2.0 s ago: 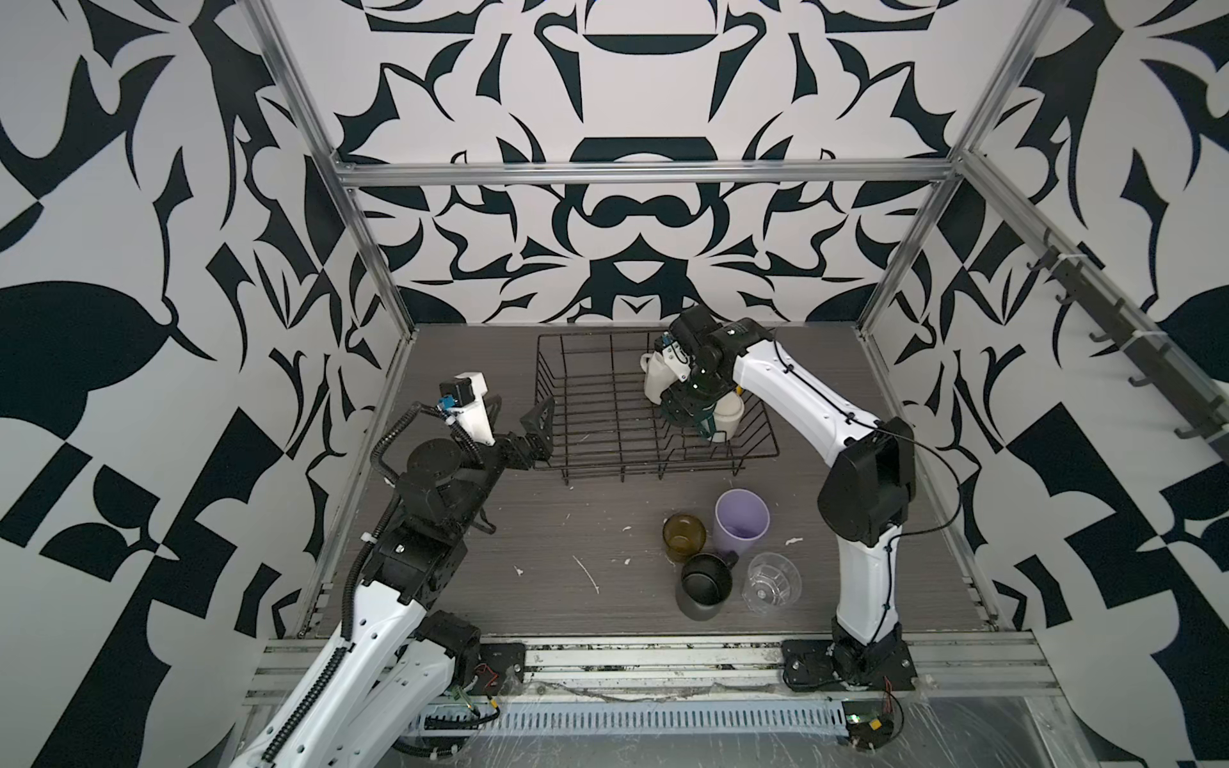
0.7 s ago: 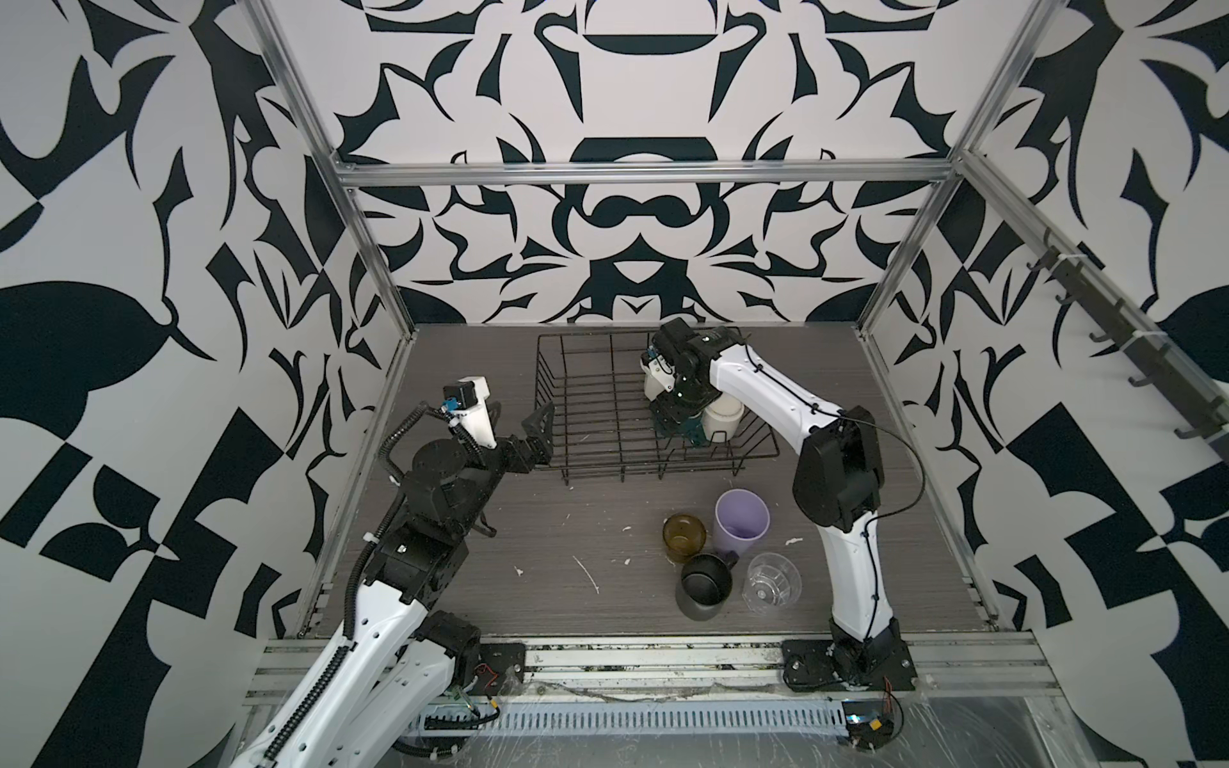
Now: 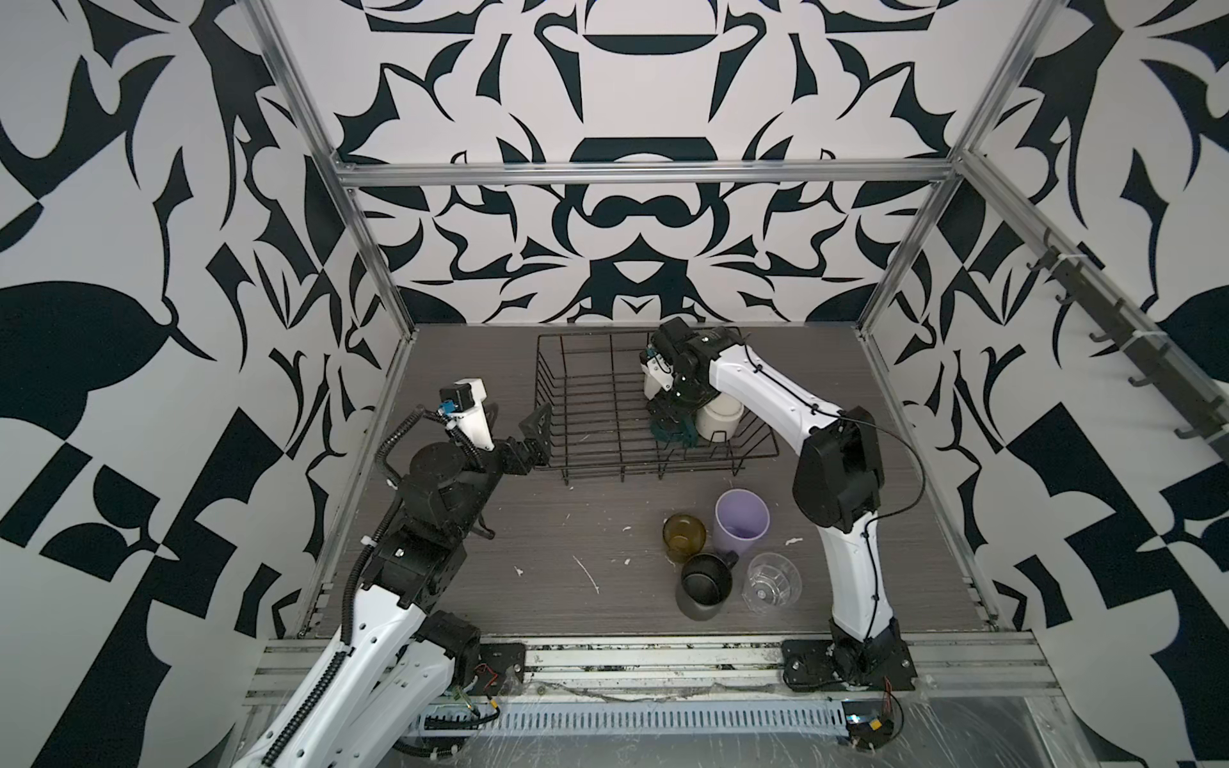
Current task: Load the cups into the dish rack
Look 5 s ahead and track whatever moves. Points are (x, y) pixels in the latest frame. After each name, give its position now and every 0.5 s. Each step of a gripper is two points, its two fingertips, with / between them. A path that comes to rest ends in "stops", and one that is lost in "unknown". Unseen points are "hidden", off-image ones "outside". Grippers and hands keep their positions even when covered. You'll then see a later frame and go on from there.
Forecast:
amber glass cup: (684, 536) (684, 536) (684, 536) (684, 536) (684, 536) (684, 536) (681, 535) (674, 532) (653, 512) (637, 476) (622, 437)
robot's left gripper: (497, 406)/(548, 406) (498, 411)/(548, 410) (525, 431)/(556, 425) (592, 492)/(623, 491) (635, 507)/(667, 508) (655, 514)/(682, 515) (654, 524)/(674, 525) (658, 530)/(662, 530) (637, 511)/(639, 511) (583, 431)/(586, 431) (605, 411)/(606, 410)
robot's right gripper: (660, 426)/(690, 403) (659, 412)/(691, 390) (684, 399)/(724, 382) (703, 406)/(744, 394) (716, 411)/(758, 400) (724, 418)/(767, 406) (725, 420)/(768, 409) (724, 421)/(767, 410) (721, 419)/(763, 409) (698, 412)/(730, 400) (662, 401)/(680, 388)

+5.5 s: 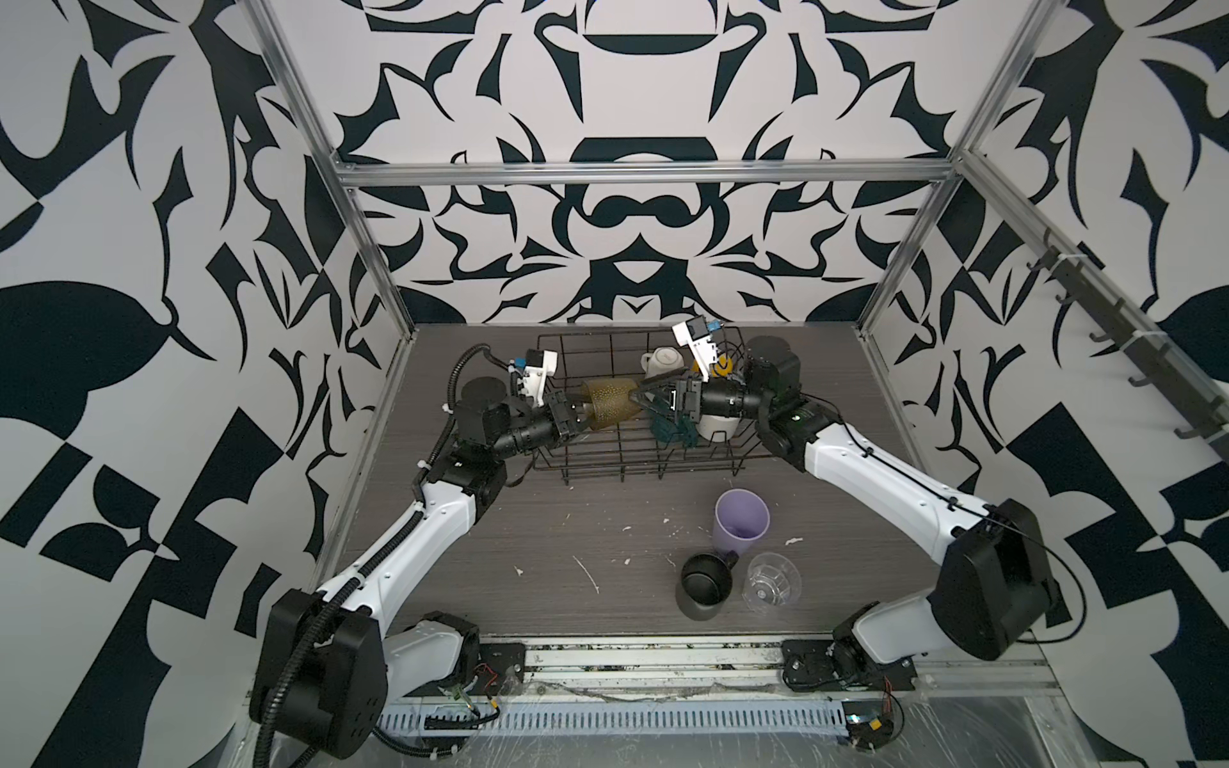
amber glass cup: (609, 401) (610, 402) (611, 400) (610, 399) (605, 401) (606, 400) (618, 396) (626, 393) (628, 388) (622, 378) (620, 381)
robot's left gripper: (609, 404)/(610, 403) (611, 405)/(611, 404) (610, 402)/(610, 401) (610, 403)/(611, 402) (609, 403)/(611, 401) (605, 409)/(614, 396) (585, 413)/(604, 396) (533, 410)/(565, 391) (475, 416)/(519, 396) (457, 423)/(505, 402) (449, 427)/(498, 406)
robot's right gripper: (631, 398)/(642, 387) (607, 409)/(615, 397) (603, 407)/(607, 396) (603, 407)/(607, 398) (601, 405)/(607, 396) (604, 401)/(615, 394) (616, 399)/(632, 390) (629, 394)/(650, 383) (622, 388)/(647, 378) (610, 379)/(636, 367) (602, 382)/(627, 369)

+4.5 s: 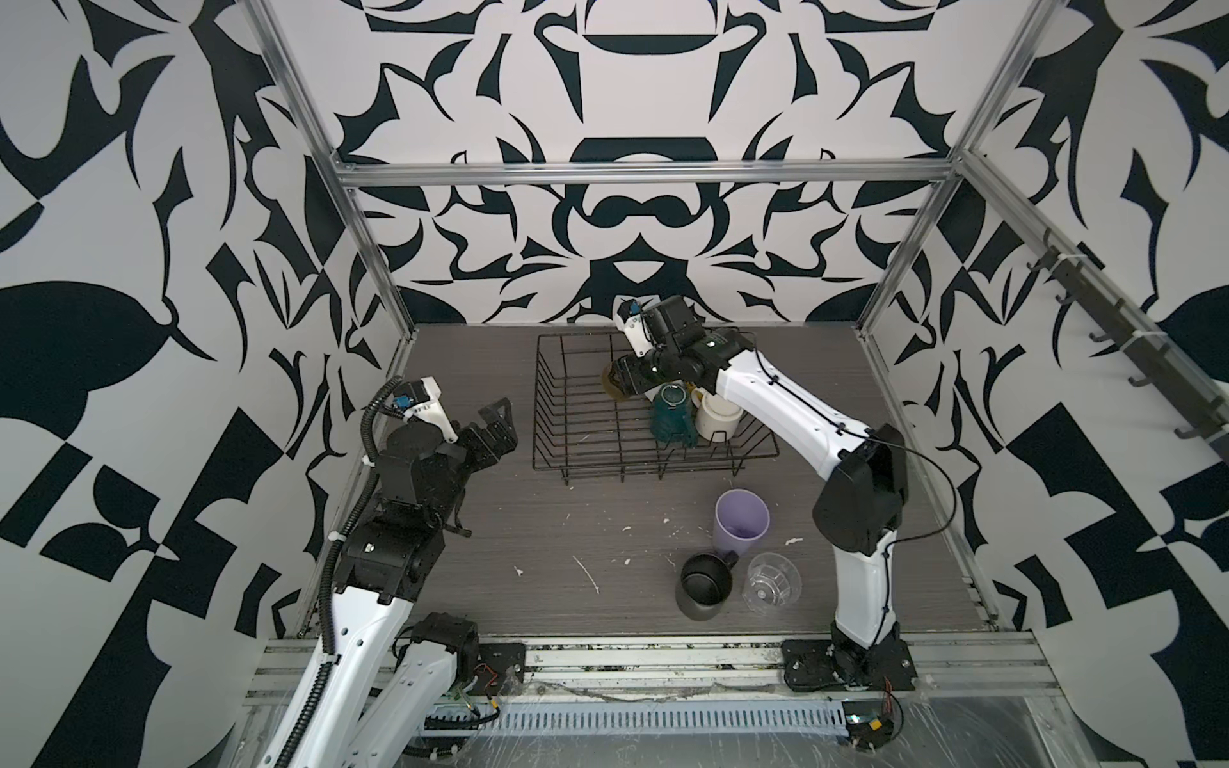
robot's right gripper: (610, 379)/(636, 367) (602, 382)/(627, 369) (602, 388)/(626, 373) (599, 391)/(627, 373) (594, 380)/(626, 360) (618, 364)/(651, 345) (728, 442)/(758, 429) (764, 505)/(790, 498) (763, 519)/(785, 516) (755, 515)/(773, 512) (755, 511)/(757, 511)

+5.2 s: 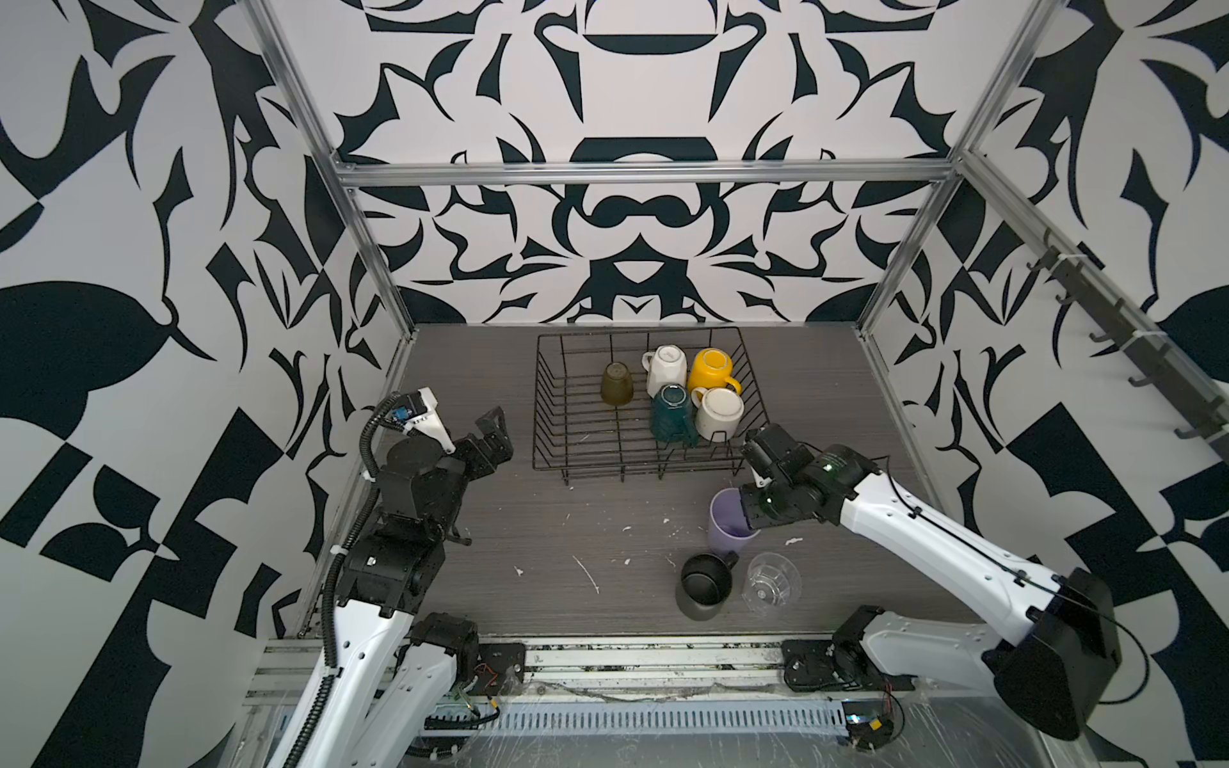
purple plastic cup: (734, 518) (746, 485) (741, 439) (684, 395) (675, 363) (653, 374) (632, 382) (613, 382) (597, 382) stops
robot's left gripper: (448, 430)/(498, 411) (449, 429)/(498, 409) (455, 421)/(502, 401) (505, 403)/(545, 392) (558, 381)/(579, 377) (578, 372)/(587, 372) (581, 372)/(587, 374) (580, 373)/(585, 376) (590, 380)/(592, 386) (597, 388)/(598, 394) (597, 389)/(597, 395)
robot's right gripper: (755, 511)/(756, 511) (771, 475)/(773, 475) (771, 432)/(773, 432) (718, 379)/(719, 379) (712, 362)/(712, 363) (694, 365)/(695, 365) (662, 383)/(663, 383) (644, 377)/(644, 378) (628, 377)/(629, 377) stops

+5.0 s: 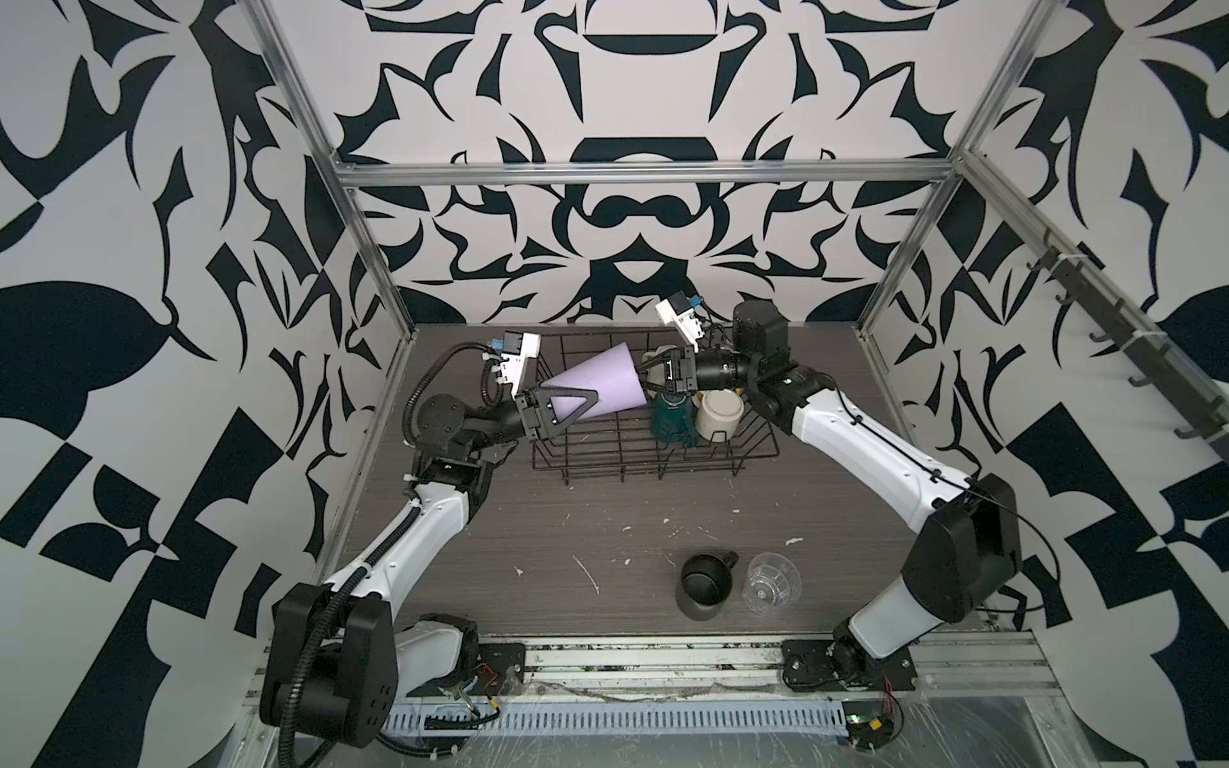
purple plastic cup: (593, 384) (585, 372) (572, 352) (560, 354) (564, 359) (567, 367) stops
robot's left gripper: (597, 389)/(597, 395) (594, 389)/(597, 395) (563, 364)/(584, 364) (533, 367)/(567, 359) (536, 358)/(573, 355) (544, 367)/(578, 369) (552, 380)/(585, 384) (552, 376)/(587, 380) (547, 377)/(590, 381) (534, 336)/(583, 335) (519, 335)/(571, 329)
robot's right gripper: (625, 380)/(625, 380) (626, 379)/(628, 380) (677, 359)/(690, 363) (717, 379)/(747, 375) (723, 392)/(758, 385) (725, 409)/(759, 402) (726, 416)/(759, 409) (725, 418)/(757, 412) (731, 432)/(760, 428) (739, 493)/(768, 485) (725, 552)/(749, 541)

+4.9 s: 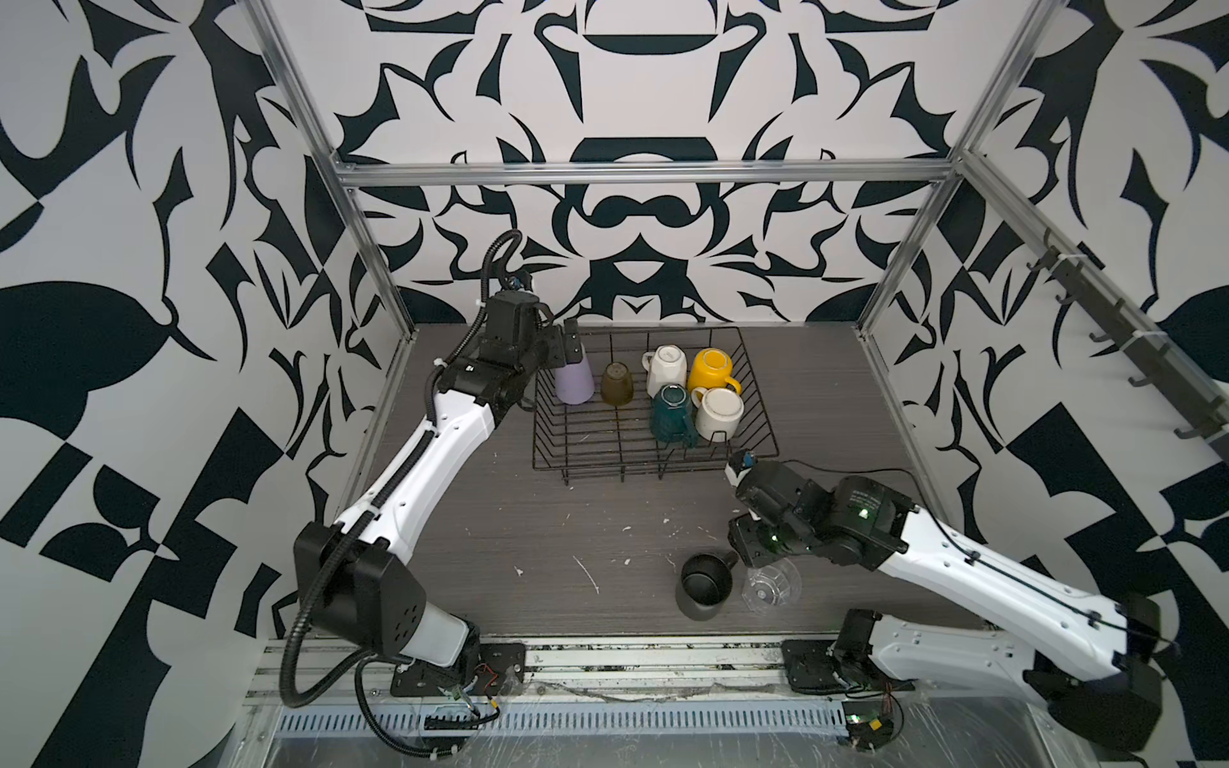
black mug: (705, 584) (705, 584) (705, 584) (697, 582) (686, 562) (686, 497) (687, 433) (680, 401) (653, 409) (628, 419) (613, 424)
robot's left gripper: (523, 335)/(574, 330) (513, 343)/(565, 337) (506, 340)/(560, 334) (500, 338)/(555, 333) (488, 350)/(543, 344) (491, 361)/(544, 358) (559, 378)/(599, 402) (595, 382)/(621, 427) (602, 386)/(623, 434) (608, 392)/(626, 443) (611, 395)/(626, 447)
robot's right gripper: (730, 540)/(755, 530) (715, 558)/(736, 547) (704, 565)/(721, 554) (701, 568)/(710, 560) (695, 555)/(698, 552) (696, 470)/(699, 469) (713, 406)/(715, 407) (695, 398)/(696, 398) (661, 407)/(662, 407) (638, 423)/(639, 423) (625, 427)/(626, 427)

